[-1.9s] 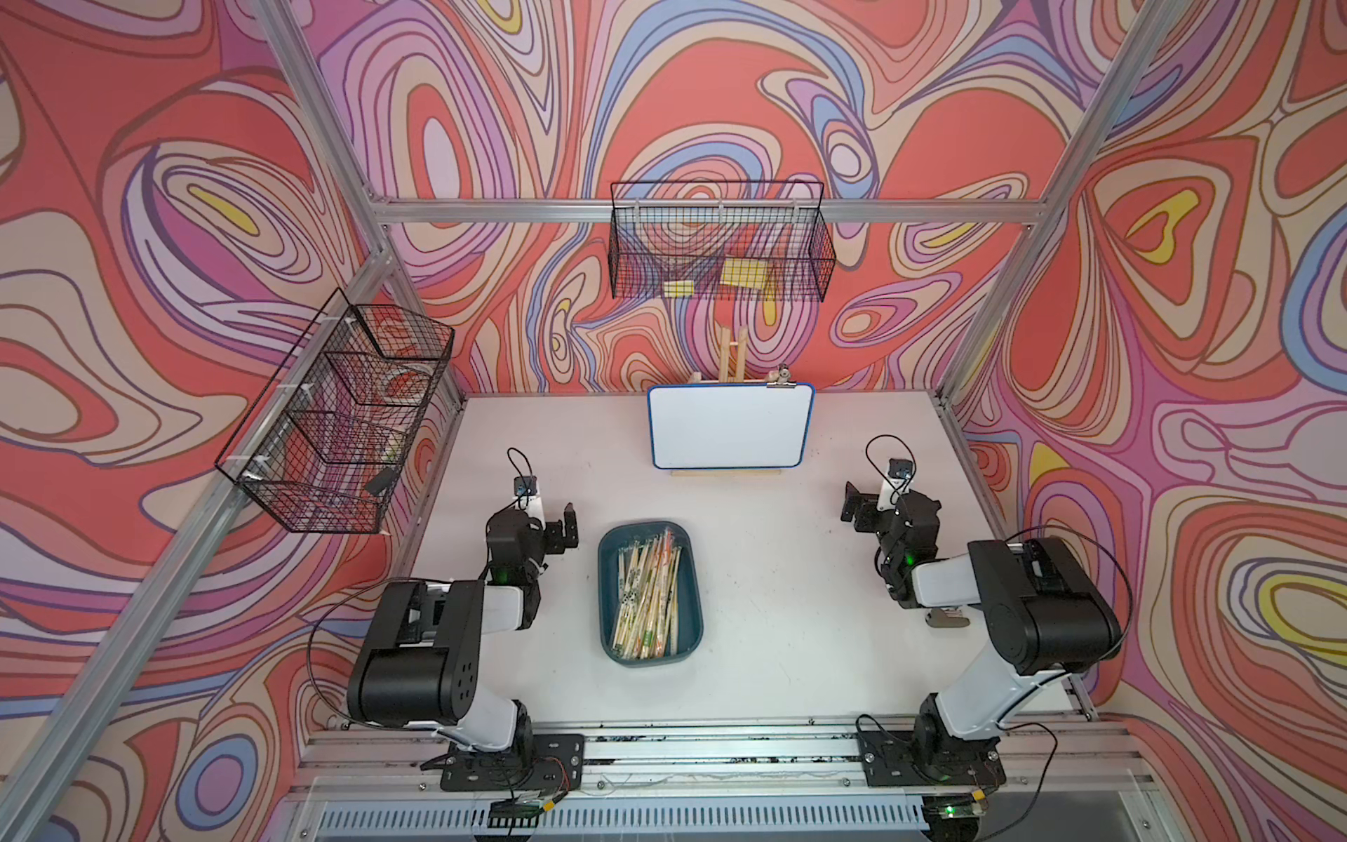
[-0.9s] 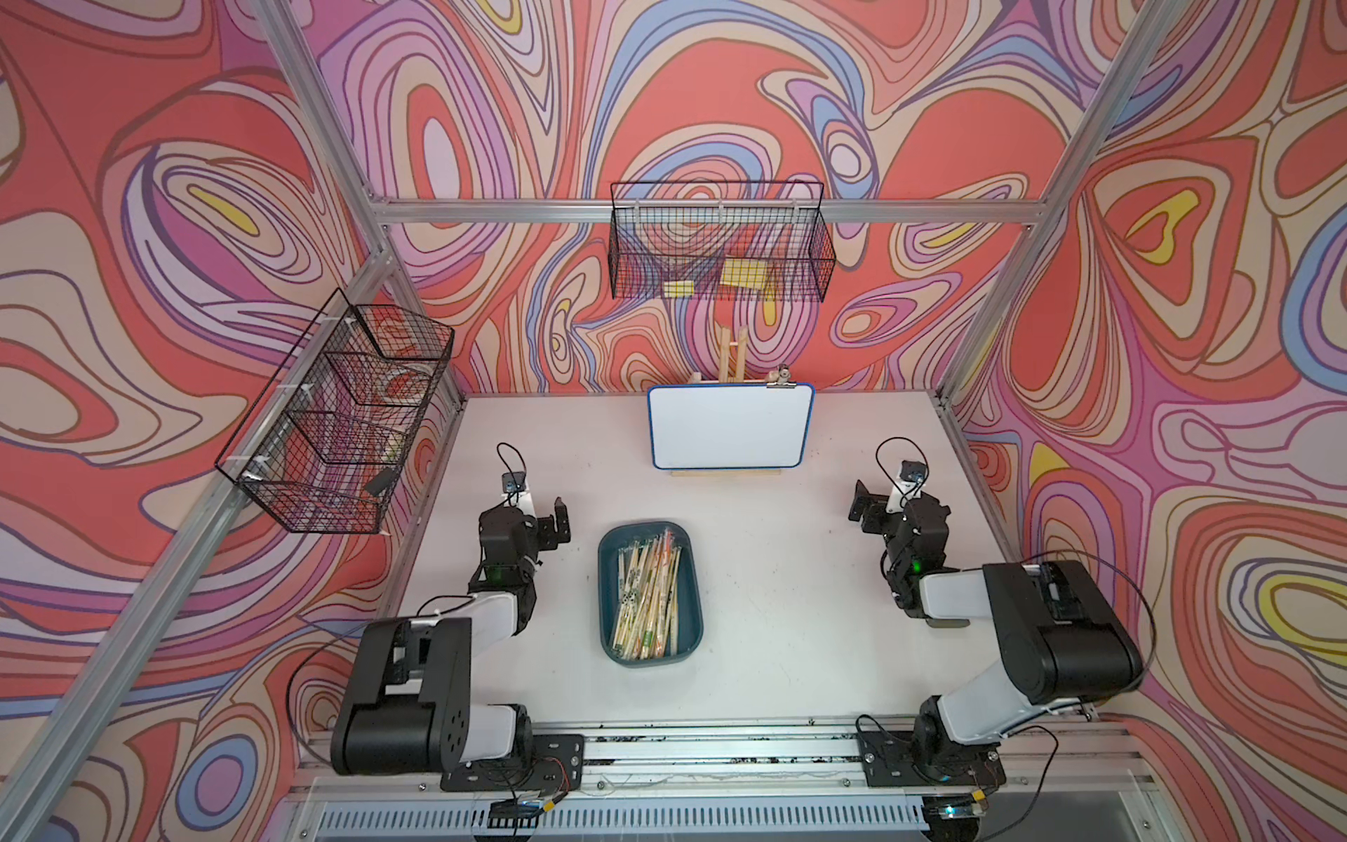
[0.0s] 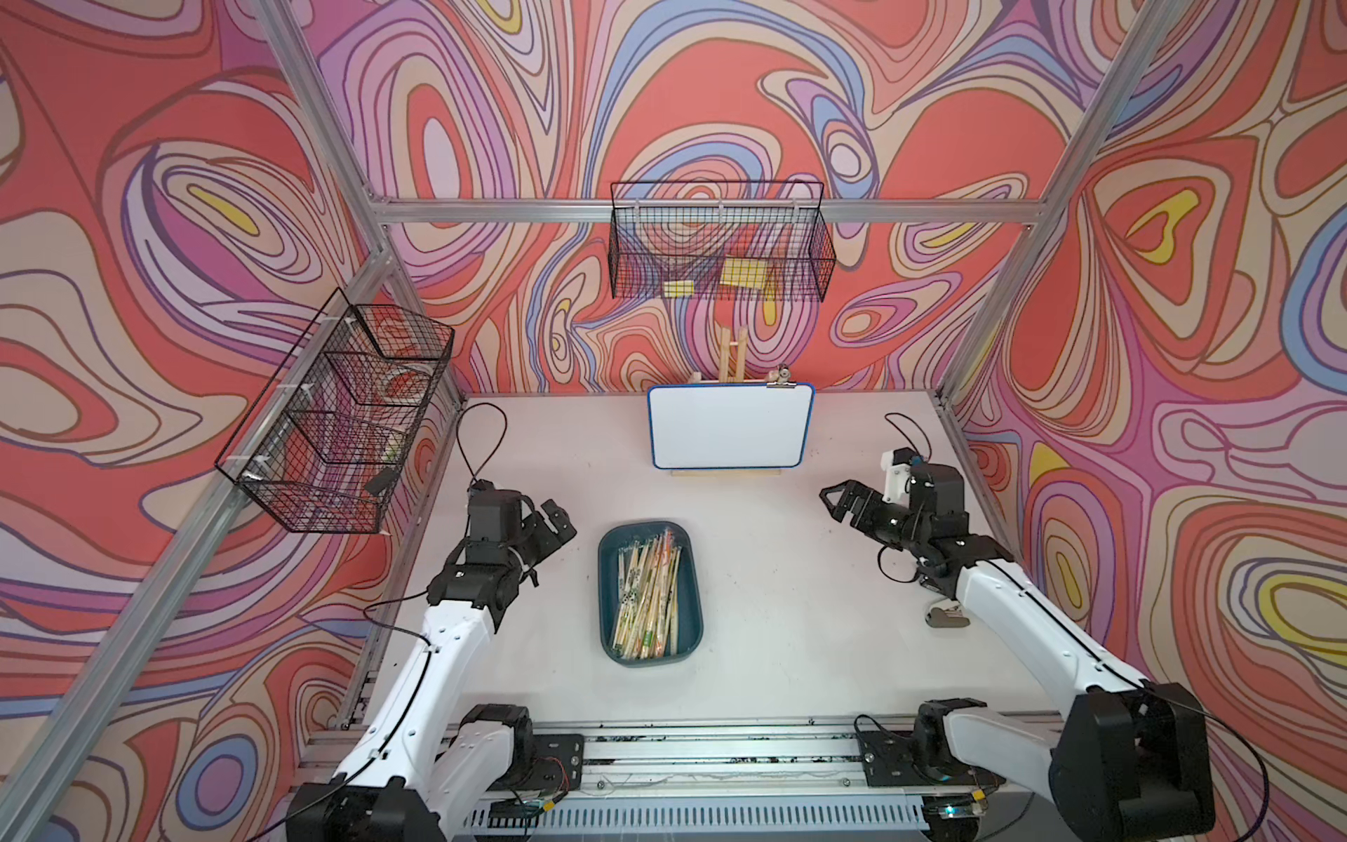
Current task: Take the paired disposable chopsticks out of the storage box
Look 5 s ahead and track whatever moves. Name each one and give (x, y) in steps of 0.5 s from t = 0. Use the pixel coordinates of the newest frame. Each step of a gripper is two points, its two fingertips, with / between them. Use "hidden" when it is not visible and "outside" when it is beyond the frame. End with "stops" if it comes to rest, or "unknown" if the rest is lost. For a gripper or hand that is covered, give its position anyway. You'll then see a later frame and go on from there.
robot's left gripper: (522, 545)/(565, 513) (563, 598)/(606, 569) (591, 609)/(630, 579) (563, 595)/(605, 562) (551, 583)/(598, 554) stops
robot's right gripper: (820, 493)/(856, 512) (732, 569)/(775, 573) (666, 581)/(704, 578) (654, 577)/(677, 576) (659, 577)/(673, 577) stops

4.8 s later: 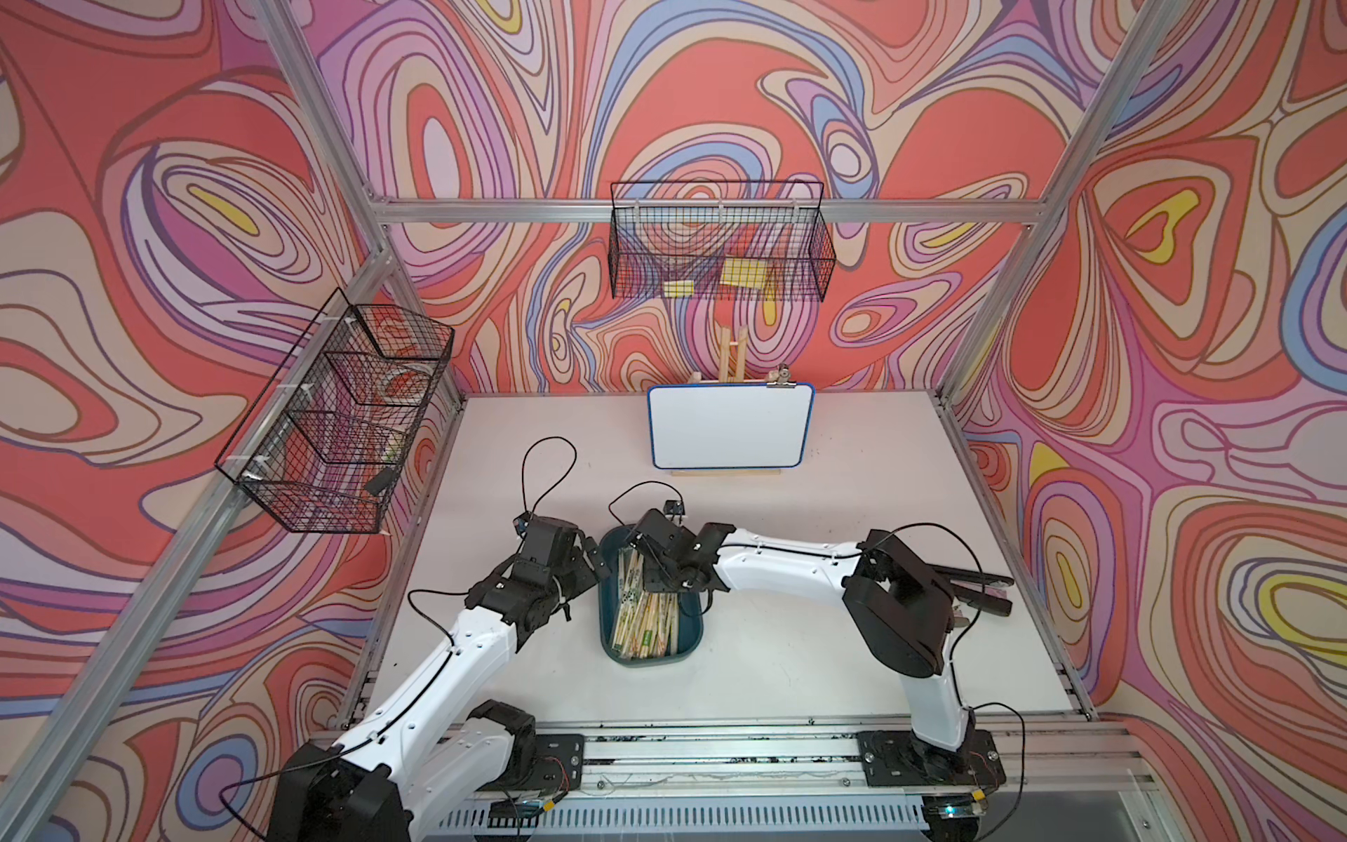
chopstick pair in red-printed wrapper: (663, 592) (663, 592) (665, 582) (699, 569) (781, 573) (816, 578) (823, 586) stops
robot's left gripper: (555, 585)/(601, 556) (557, 586)/(602, 556) (560, 586)/(606, 558) (573, 568)/(621, 545) (593, 576)/(643, 559) (598, 578)/(649, 562) (598, 578)/(649, 562) (595, 577)/(647, 561) (582, 570)/(635, 554) (568, 569)/(622, 551) (553, 572)/(604, 549)
robot's right gripper: (655, 575)/(668, 575) (658, 574)/(662, 574) (656, 560)/(661, 560) (692, 533)/(697, 533) (780, 547)/(785, 547) (812, 561)/(816, 560) (817, 566)/(821, 566) (807, 567)/(830, 566) (801, 539)/(857, 542) (787, 513)/(828, 521) (683, 543)/(705, 545)

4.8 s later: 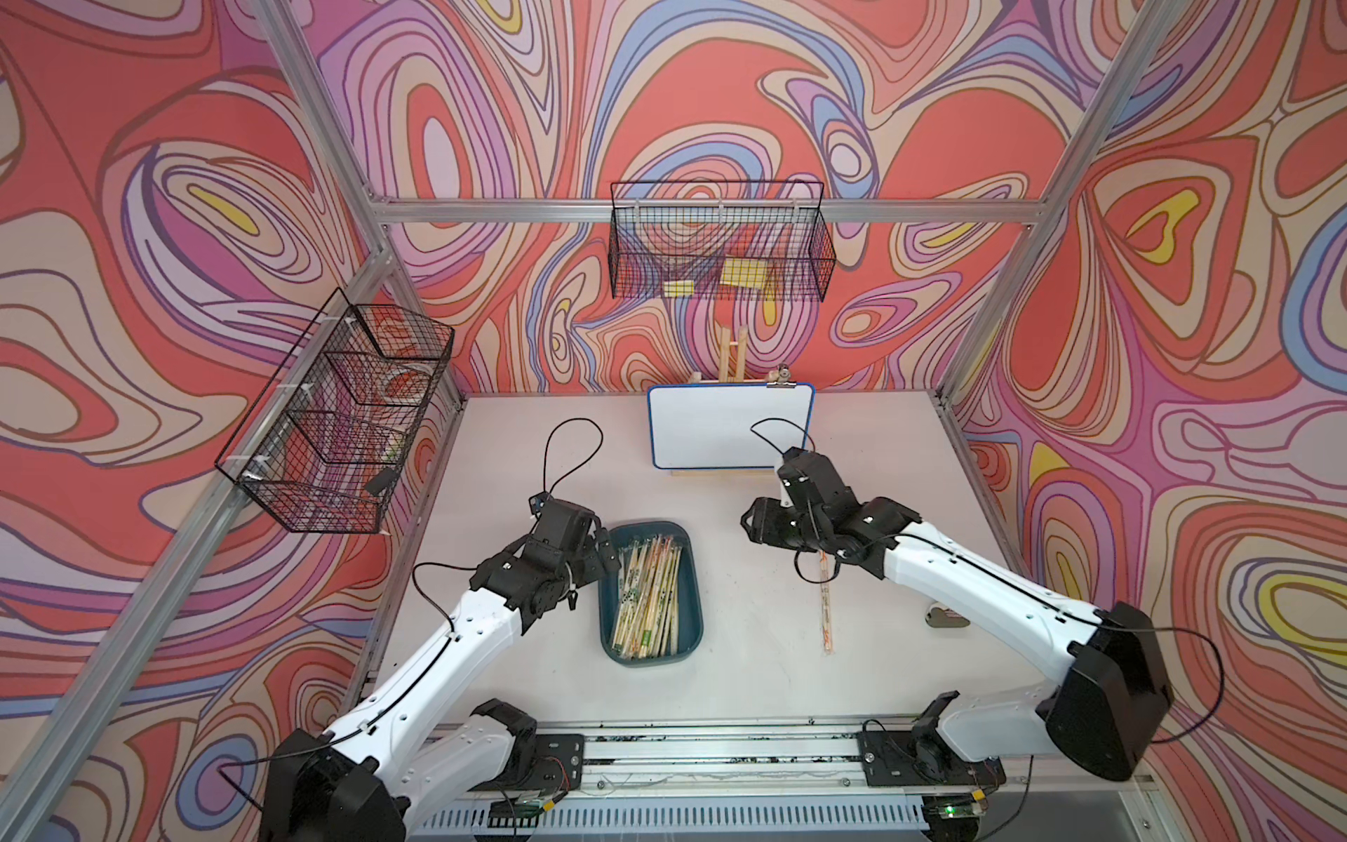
chopstick pair in green-printed wrapper: (648, 596) (648, 596) (648, 596) (648, 596) (648, 596) (669, 588) (704, 576) (738, 564) (788, 575) (807, 586) (812, 592)
robot's left gripper: (558, 571)/(609, 548) (549, 574)/(599, 550) (551, 576)/(601, 552) (553, 581)/(603, 557) (555, 582)/(605, 558) (557, 582)/(606, 558) (562, 583)/(611, 560) (589, 573)/(640, 558) stops
robot's right gripper: (741, 521)/(766, 527) (655, 564)/(672, 566) (652, 593)/(666, 594) (649, 598)/(663, 600) (650, 598)/(654, 598) (651, 591)/(655, 591) (665, 574)/(669, 574) (728, 547)/(732, 547) (789, 572)/(794, 572) (805, 585)/(810, 585) (810, 592)/(814, 592)

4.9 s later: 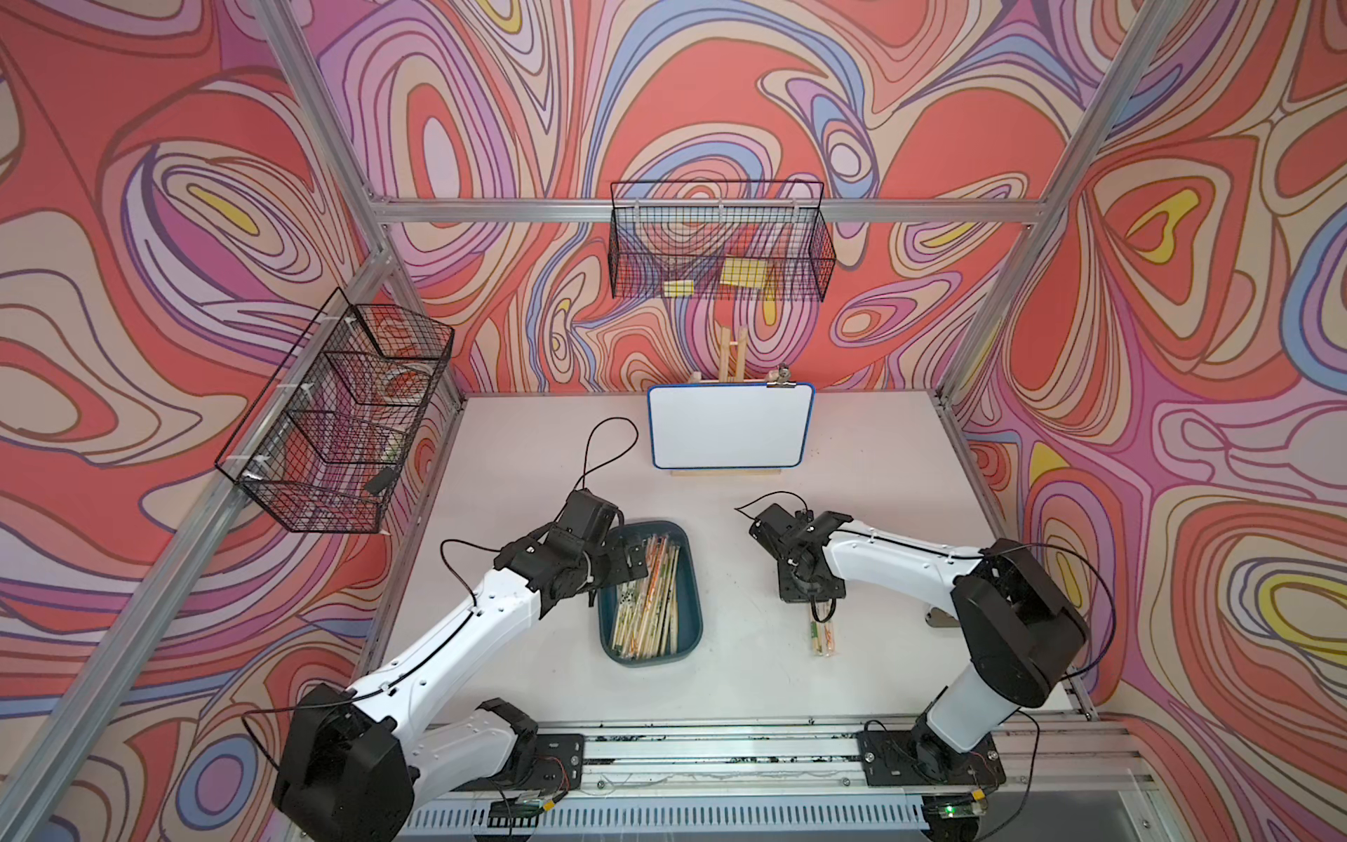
chopstick pair in green-printed wrapper: (812, 592) (812, 593) (780, 588) (699, 574) (641, 573) stops
robot's left gripper: (592, 572)/(644, 558) (592, 572)/(644, 558) (591, 572)/(643, 557) (582, 570)/(634, 554) (558, 566)/(609, 543) stops
robot's right gripper: (809, 591)/(813, 591) (810, 592)/(814, 592) (804, 586)/(808, 587) (732, 542)/(736, 542) (634, 572)/(638, 572) (632, 570)/(640, 571) (635, 564)/(647, 565) (638, 553)/(653, 554) (635, 547)/(649, 547) (640, 546)/(644, 546) (659, 525)/(663, 525)

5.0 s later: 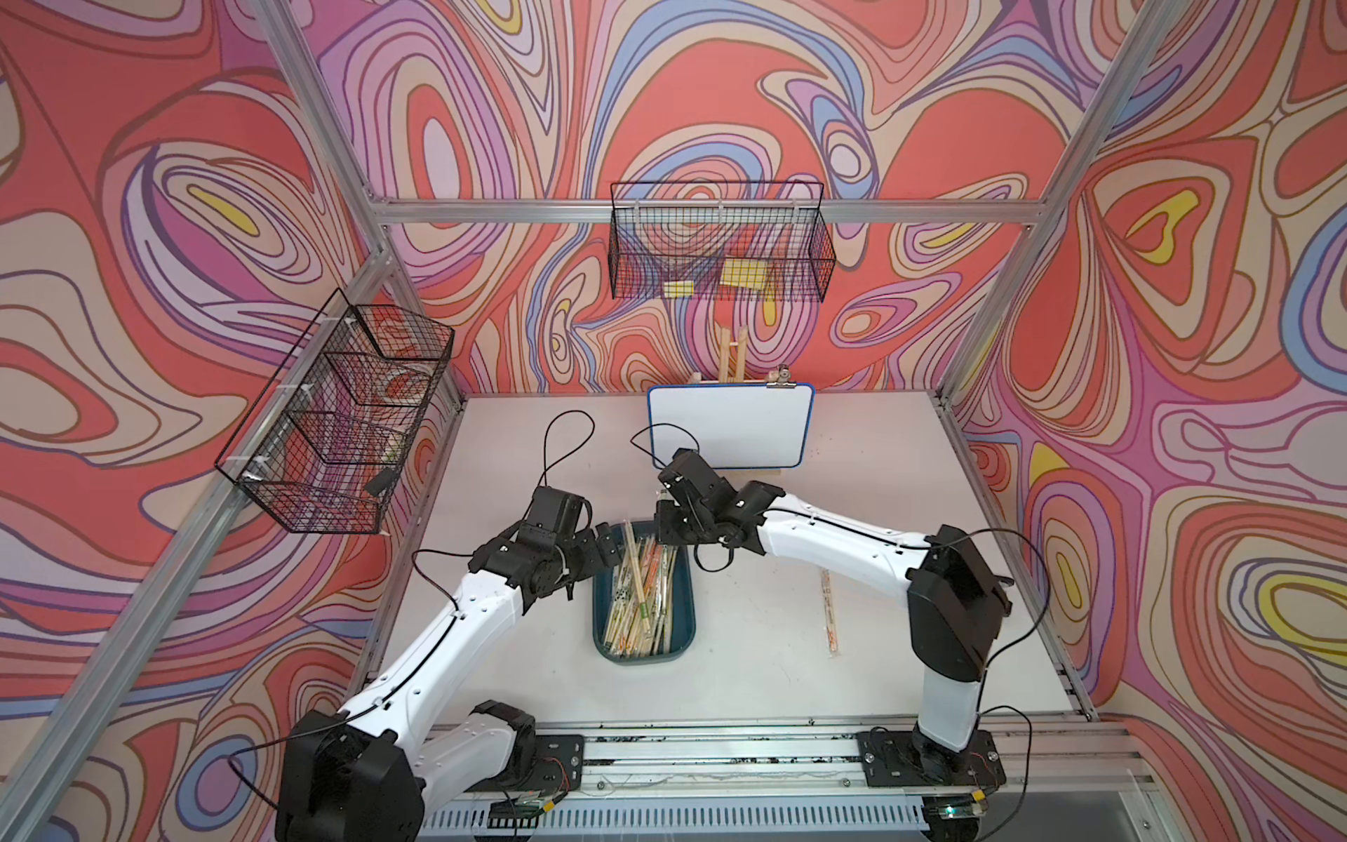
chopstick pair in clear printed wrapper: (665, 583) (736, 589) (798, 595) (809, 598) stops
robot's left gripper: (565, 569)/(615, 547) (582, 573)/(633, 556) (591, 571)/(643, 556) (589, 570)/(641, 556) (588, 570)/(640, 555) (588, 570)/(640, 555) (585, 568)/(638, 554) (561, 566)/(614, 547) (543, 570)/(594, 546) stops
robot's right gripper: (659, 525)/(663, 525) (724, 521)/(728, 520) (792, 568)/(797, 567) (801, 570)/(805, 570) (808, 570)/(812, 569) (803, 569)/(821, 568) (789, 556)/(814, 555) (697, 543)/(719, 545) (636, 560)/(657, 560) (621, 559)/(643, 559) (624, 560)/(630, 560)

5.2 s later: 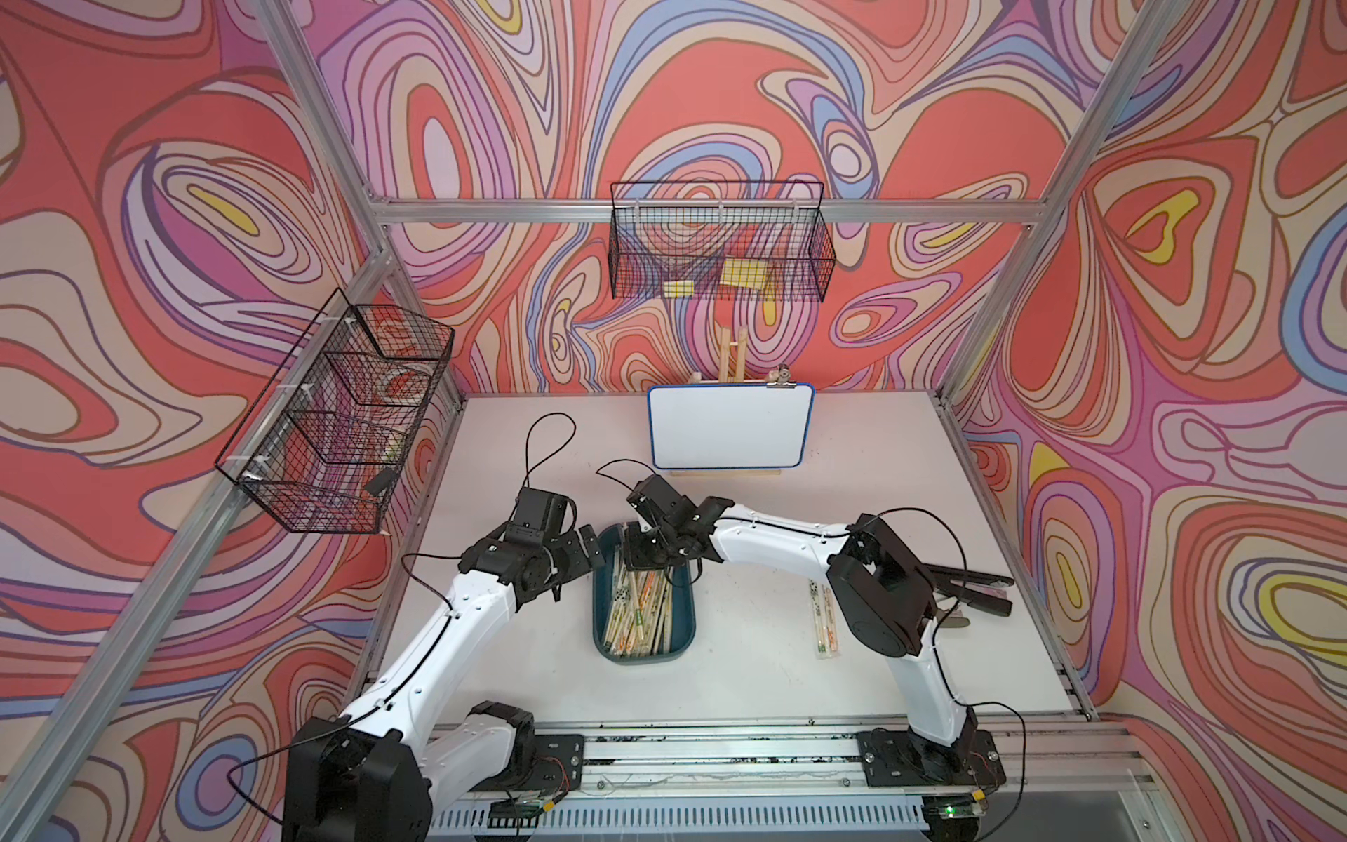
chopstick pair in green-printed wrapper: (636, 581) (652, 560) (711, 552) (768, 563) (793, 583) (804, 595) stops
robot's left gripper: (547, 575)/(597, 550) (551, 573)/(600, 549) (573, 569)/(623, 549) (585, 565)/(637, 549) (587, 565)/(640, 550) (588, 566)/(640, 550) (588, 566)/(640, 551) (588, 566)/(640, 550) (581, 564)/(634, 549) (564, 565)/(619, 551) (537, 563)/(591, 544)
robot's right gripper: (625, 560)/(629, 560) (632, 539)/(636, 539) (710, 517)/(714, 517) (767, 541)/(772, 541) (791, 558)/(796, 557) (797, 572)/(801, 571) (797, 574)/(806, 573) (792, 573)/(810, 572) (775, 560)/(800, 561) (728, 545)/(756, 548) (673, 546)/(700, 549)

